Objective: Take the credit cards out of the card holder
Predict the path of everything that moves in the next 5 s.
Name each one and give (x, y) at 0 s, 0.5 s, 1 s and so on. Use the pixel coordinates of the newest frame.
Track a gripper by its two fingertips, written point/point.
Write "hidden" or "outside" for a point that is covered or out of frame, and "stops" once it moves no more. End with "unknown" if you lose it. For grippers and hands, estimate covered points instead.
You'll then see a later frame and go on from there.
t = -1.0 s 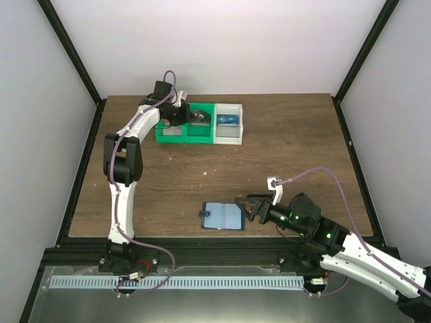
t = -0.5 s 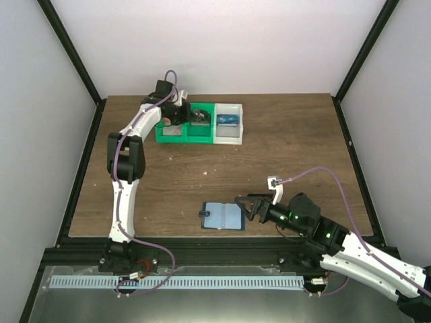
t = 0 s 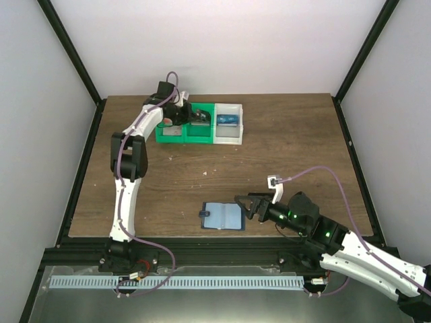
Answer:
robot's left gripper: (196, 116)/(196, 116) (197, 116)/(198, 115) (198, 112)/(198, 112) (195, 107)/(197, 106) (198, 99)/(198, 99) (198, 106)/(198, 106) (196, 109)/(196, 109) (206, 107)/(206, 107) (200, 111)/(200, 111) (199, 111)/(202, 111) (186, 104)/(206, 102)
robot's right gripper: (243, 184)/(253, 191) (246, 182)/(256, 190) (247, 181)/(258, 189) (248, 181)/(258, 189) (249, 180)/(259, 188) (250, 181)/(262, 189) (252, 180)/(263, 188) (254, 180)/(265, 188) (256, 179)/(268, 187) (255, 179)/(268, 187) (253, 186)/(268, 196)

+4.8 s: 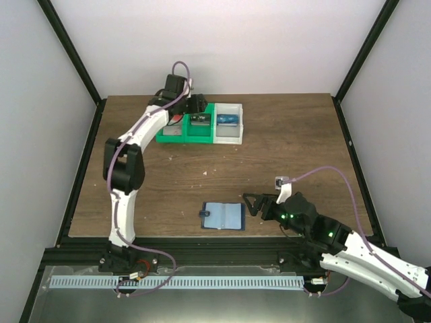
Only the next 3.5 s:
robot's left gripper: (192, 103)/(207, 102) (181, 139)/(201, 137) (196, 197)/(205, 196) (208, 208)/(216, 207) (217, 211)/(222, 210) (220, 211)/(224, 211) (207, 183)/(222, 185) (179, 159)/(199, 164)
robot's right gripper: (253, 183)/(267, 192) (255, 189)/(271, 201) (247, 199)/(255, 204) (238, 205)/(244, 208) (240, 208)/(243, 210) (241, 207)/(244, 209) (241, 190)/(252, 195) (250, 166)/(267, 176)

